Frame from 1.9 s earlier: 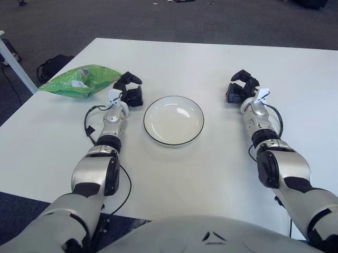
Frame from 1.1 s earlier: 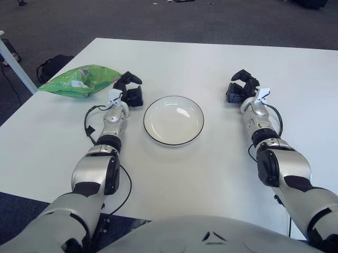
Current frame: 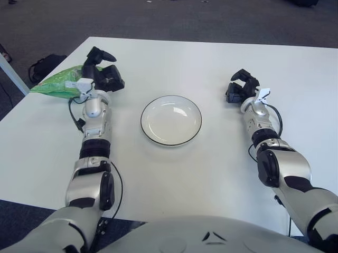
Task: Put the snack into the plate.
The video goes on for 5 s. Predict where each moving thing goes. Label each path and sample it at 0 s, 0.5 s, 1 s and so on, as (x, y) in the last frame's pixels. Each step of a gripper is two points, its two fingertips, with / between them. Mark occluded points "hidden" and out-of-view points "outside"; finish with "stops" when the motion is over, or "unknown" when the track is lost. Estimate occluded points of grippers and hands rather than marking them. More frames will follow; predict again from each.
green chip bag: (76, 82) (76, 82) (76, 82) (76, 82) (76, 82) (76, 82) (77, 81) (83, 79) (91, 78) (99, 76) (102, 77)
left gripper: (114, 66)/(116, 60) (101, 61)/(101, 53) (88, 53)/(83, 43) (79, 44)/(70, 34) (80, 47)/(65, 36) (81, 64)/(64, 49) (78, 69)/(66, 57) (86, 71)/(70, 63) (94, 80)/(80, 69) (99, 80)/(87, 69) (102, 81)/(91, 70)

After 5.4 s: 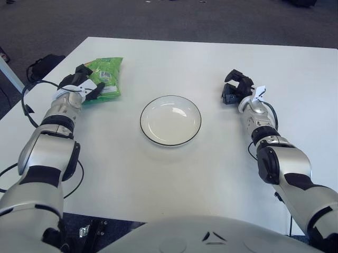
green chip bag: (102, 80) (105, 81) (109, 83) (113, 87) (114, 89) (114, 90) stops
left gripper: (104, 83)/(92, 72) (104, 86)/(97, 72) (105, 89)/(102, 72) (109, 93)/(110, 75) (106, 89)/(107, 70) (102, 82)/(103, 63) (98, 76)/(98, 55) (100, 62)/(93, 34) (110, 54)/(93, 21) (121, 57)/(95, 27) (124, 67)/(94, 42)

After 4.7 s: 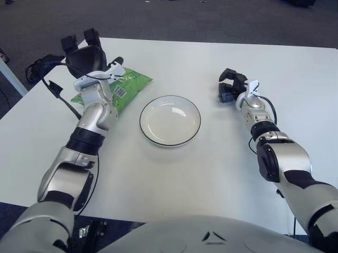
green chip bag: (114, 92) (114, 92) (115, 89) (117, 87) (120, 86) (117, 85) (111, 84) (105, 83) (102, 79) (102, 76) (112, 75)
left gripper: (122, 59)/(94, 31) (126, 72)/(93, 50) (128, 80)/(97, 63) (131, 84)/(101, 69) (131, 85)/(103, 69) (123, 85)/(101, 70) (112, 85)/(94, 70) (101, 82)/(89, 68) (94, 76)/(91, 62) (92, 68)/(96, 54) (111, 57)/(114, 44)

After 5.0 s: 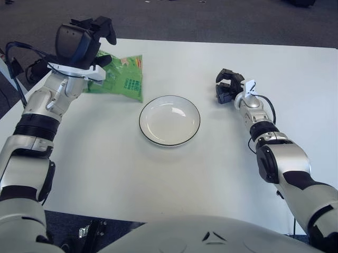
green chip bag: (112, 75) (116, 84) (117, 87) (117, 87) (117, 87) (117, 87) (117, 87) (119, 87) (126, 84) (128, 83) (126, 81)
left gripper: (111, 57)/(114, 44) (117, 62)/(123, 48) (121, 64)/(127, 50) (121, 71)/(127, 53) (121, 82)/(127, 57) (118, 89)/(126, 56) (116, 96)/(127, 58) (124, 102)/(131, 67) (135, 103)/(131, 69) (138, 99)/(131, 71) (135, 95)/(130, 69)

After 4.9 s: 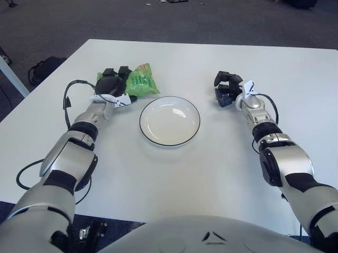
green chip bag: (127, 82) (120, 79) (118, 75) (142, 75) (162, 94) (171, 114) (173, 119) (174, 119) (173, 121) (171, 124) (170, 126)
left gripper: (136, 97)/(130, 71) (130, 89)/(128, 65) (128, 83)/(132, 58) (144, 87)/(156, 61) (159, 105)/(177, 83) (165, 123)/(185, 104) (164, 130)/(185, 109) (162, 134)/(183, 109) (155, 139)/(183, 108) (145, 145)/(183, 107) (141, 137)/(179, 94)

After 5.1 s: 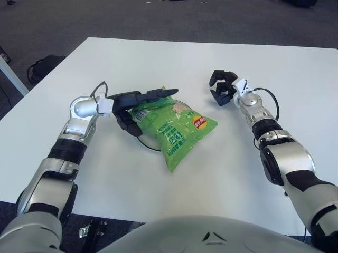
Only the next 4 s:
left gripper: (140, 135)/(178, 91) (140, 110)/(155, 61) (124, 82)/(117, 46) (111, 75)/(104, 65) (111, 78)/(108, 71) (110, 80)/(112, 76) (116, 80)/(119, 77) (124, 80)/(126, 77) (131, 80)/(134, 76)
right gripper: (211, 90)/(210, 86) (210, 90)/(210, 86) (211, 90)/(211, 86) (213, 89)/(212, 86) (218, 88)/(218, 85) (223, 86)/(224, 83) (228, 84)/(229, 82) (233, 83)/(234, 80) (238, 81)/(240, 79)

